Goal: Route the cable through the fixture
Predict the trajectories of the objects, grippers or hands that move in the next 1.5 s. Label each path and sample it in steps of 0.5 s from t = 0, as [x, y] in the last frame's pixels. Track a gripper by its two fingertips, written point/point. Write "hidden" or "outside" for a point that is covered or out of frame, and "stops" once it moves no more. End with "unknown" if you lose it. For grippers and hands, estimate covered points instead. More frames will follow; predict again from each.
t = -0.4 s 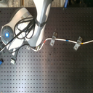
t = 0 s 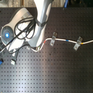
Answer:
robot gripper: [19, 40]/[18, 42] [21, 39]/[20, 42] [23, 36]/[22, 38] [19, 33]/[18, 36]

